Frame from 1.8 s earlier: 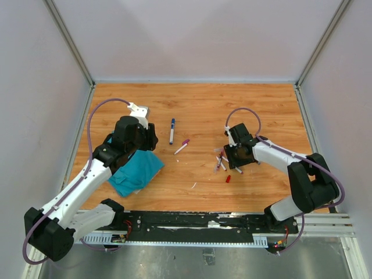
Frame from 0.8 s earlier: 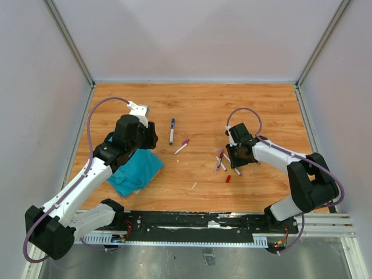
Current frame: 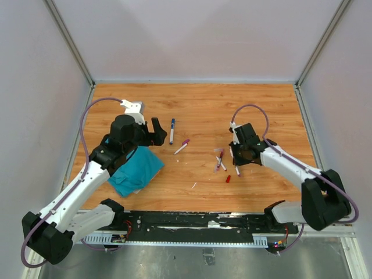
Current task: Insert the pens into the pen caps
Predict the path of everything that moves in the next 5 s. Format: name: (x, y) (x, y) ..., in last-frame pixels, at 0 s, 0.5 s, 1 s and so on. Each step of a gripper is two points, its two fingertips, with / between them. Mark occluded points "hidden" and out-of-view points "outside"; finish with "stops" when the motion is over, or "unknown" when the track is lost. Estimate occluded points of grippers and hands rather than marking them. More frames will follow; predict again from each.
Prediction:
white pen with dark tip: (235, 161) (226, 154) (218, 149) (216, 149) (213, 148) (211, 148) (196, 147) (181, 145) (158, 136) (137, 128) (136, 128)
robot's left gripper: (147, 132)/(166, 133) (168, 143)/(183, 146) (195, 155)/(206, 161) (203, 158)/(212, 164) (209, 155)/(216, 159) (213, 157)/(214, 158) (207, 156)/(208, 157) (180, 154)/(182, 155) (152, 142)/(154, 142) (140, 138)/(141, 138) (139, 140)/(141, 140)
robot's right gripper: (235, 163)/(236, 162) (225, 155)/(226, 155) (217, 151)/(218, 151) (214, 146)/(215, 147) (211, 149)/(212, 149) (210, 151)/(210, 151) (211, 152)/(216, 151) (211, 151)/(223, 148) (191, 149)/(205, 143) (180, 147)/(193, 139) (180, 145)/(190, 137)

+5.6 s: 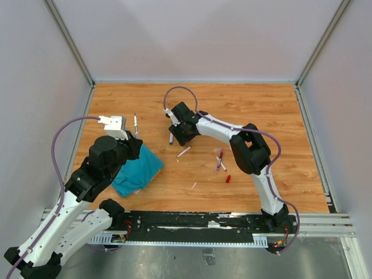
robot's right gripper: (181, 144)/(188, 139) (183, 145)/(188, 140) (190, 148)/(195, 142) (196, 176)/(199, 169) (198, 185)/(199, 177) (196, 187)/(199, 173) (188, 175)/(197, 161) (185, 174)/(201, 168) (193, 169)/(209, 170) (195, 176)/(207, 177) (196, 181)/(205, 181)

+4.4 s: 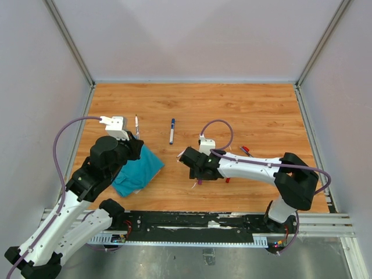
magenta pen cap: (200, 181) hidden hidden hidden (194, 164) (195, 167) hidden hidden hidden hidden hidden
robot's right gripper: (195, 175)/(207, 175) (196, 181)/(205, 181) (198, 181)/(203, 182) (201, 179)/(204, 179) (195, 170)/(196, 169) (197, 166)/(198, 164) (197, 182)/(196, 180) (198, 188)/(197, 186) (199, 191)/(197, 189) (200, 192)/(197, 188) (199, 190)/(194, 182)

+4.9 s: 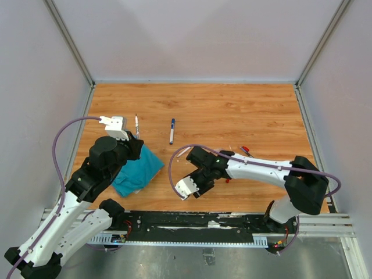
magenta pen cap: hidden hidden (198, 190) (198, 190) (198, 190) (198, 190) (198, 190) (198, 190) (200, 188) (205, 182) (205, 185)
robot's right gripper: (199, 190)/(194, 182) (192, 186)/(191, 169) (187, 165)/(201, 154) (193, 162)/(211, 164) (196, 172)/(212, 177) (192, 181)/(206, 187) (194, 189)/(206, 194) (197, 190)/(202, 192) (201, 186)/(202, 186) (203, 176)/(203, 176) (203, 185)/(204, 185)

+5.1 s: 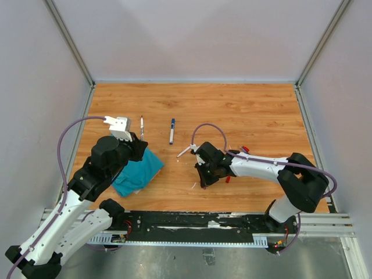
white pen with dark tip: (142, 131) (142, 131) (142, 131) (142, 131) (142, 131) (141, 131) (148, 133) (165, 139) (182, 148) (198, 156) (201, 158)
magenta pen cap: (205, 186) (201, 184) (199, 184) (199, 184) (199, 184) (199, 184) hidden (210, 158) (210, 151) (212, 142) (211, 133)
robot's left gripper: (145, 142)/(147, 142) (145, 142)/(147, 142) (145, 142)/(147, 142) (145, 142)/(147, 142) (145, 142)/(146, 142) (144, 141)/(146, 142) (144, 141)/(146, 141) (164, 149)/(165, 150) (185, 158)/(187, 159) (199, 167)/(200, 168) (202, 169)/(203, 170)
robot's right gripper: (203, 185)/(203, 185) (199, 183)/(201, 183) (197, 183)/(200, 181) (196, 183)/(200, 180) (198, 183)/(201, 180) (198, 182)/(199, 180) (209, 176)/(210, 175) (207, 159)/(209, 159) (209, 148)/(210, 147) (212, 140)/(213, 140) (212, 131)/(212, 130)

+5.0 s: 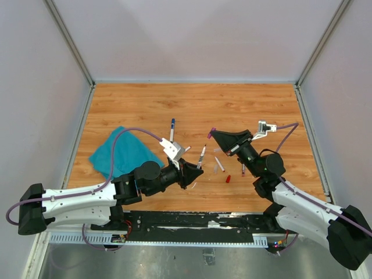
magenta pen cap: (211, 133) (211, 134) (209, 136) (209, 137) (209, 139) (208, 141) (207, 144) (204, 147) (200, 145) stops
robot's right gripper: (212, 131)/(212, 130) (211, 132)/(211, 132) (210, 134)/(210, 133) (210, 135)/(210, 135) (210, 136)/(210, 136) (209, 139)/(209, 138) (206, 144)/(207, 144) (205, 150)/(206, 147) (214, 149)/(222, 141) (211, 136)/(223, 129) (201, 138)/(211, 133)

